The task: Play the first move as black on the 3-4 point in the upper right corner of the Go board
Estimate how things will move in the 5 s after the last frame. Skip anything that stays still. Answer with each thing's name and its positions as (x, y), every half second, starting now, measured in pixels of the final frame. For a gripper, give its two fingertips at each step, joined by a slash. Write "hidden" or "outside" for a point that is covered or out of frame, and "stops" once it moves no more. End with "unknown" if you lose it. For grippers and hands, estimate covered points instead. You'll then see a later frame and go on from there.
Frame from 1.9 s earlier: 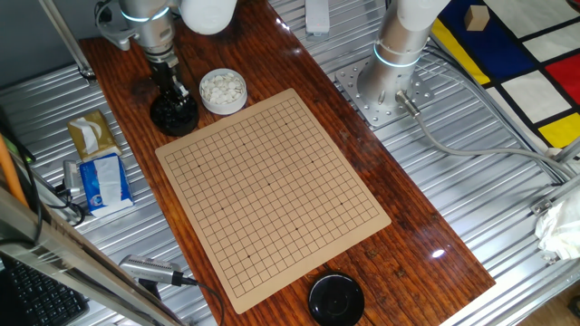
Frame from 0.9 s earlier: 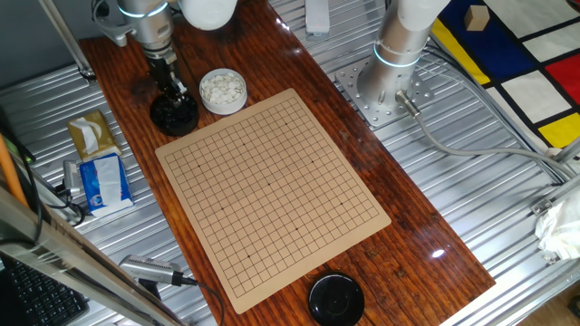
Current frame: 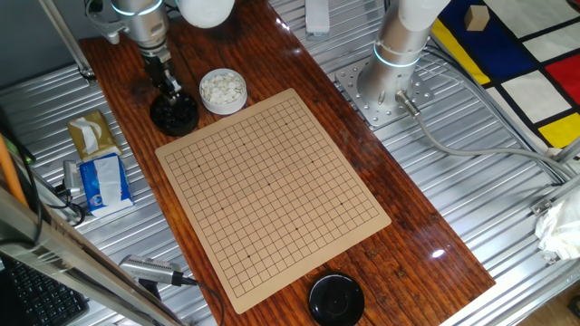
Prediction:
black Go stone: (174, 101) (173, 101) (172, 102) (170, 109) (173, 117) (177, 128) (179, 133) stops
gripper: (172, 102)/(172, 101) (172, 102)/(171, 101) (172, 101)/(171, 100) (170, 109)/(170, 108) (173, 119)/(172, 118) (176, 127)/(176, 126) (179, 134)/(178, 133) stops

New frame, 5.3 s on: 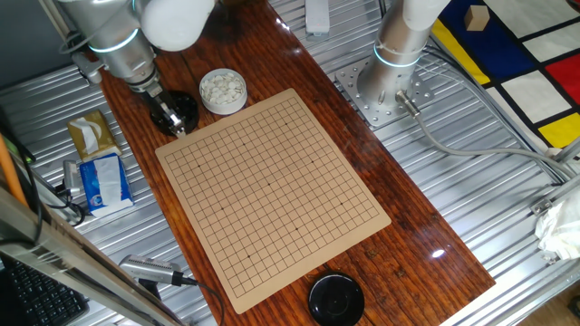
black Go stone: (180, 134) (181, 135) (185, 137) (189, 140) (190, 145) (191, 149) (190, 153) (192, 155) stops
gripper: (181, 135)/(180, 134) (182, 136)/(181, 136) (186, 140)/(186, 139) (193, 142)/(192, 141) (192, 148)/(191, 147) (192, 152)/(191, 151) (192, 156)/(191, 155) (192, 159)/(191, 158) stops

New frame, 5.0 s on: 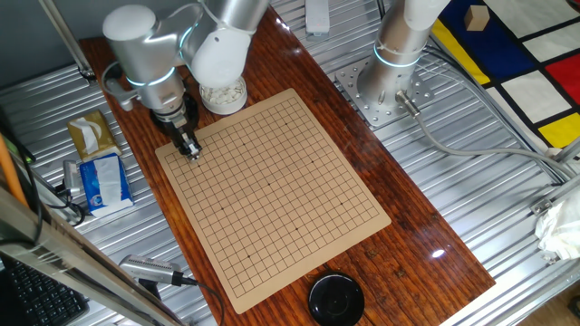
gripper: (194, 161)/(193, 160) (195, 161)/(194, 160) (195, 161)/(194, 160) (196, 163)/(193, 159) (197, 162)/(193, 158) (197, 161)/(193, 157) (196, 160)/(192, 156) (196, 158)/(192, 154) (197, 150)/(193, 146) (198, 142)/(198, 142) (201, 141)/(201, 141)

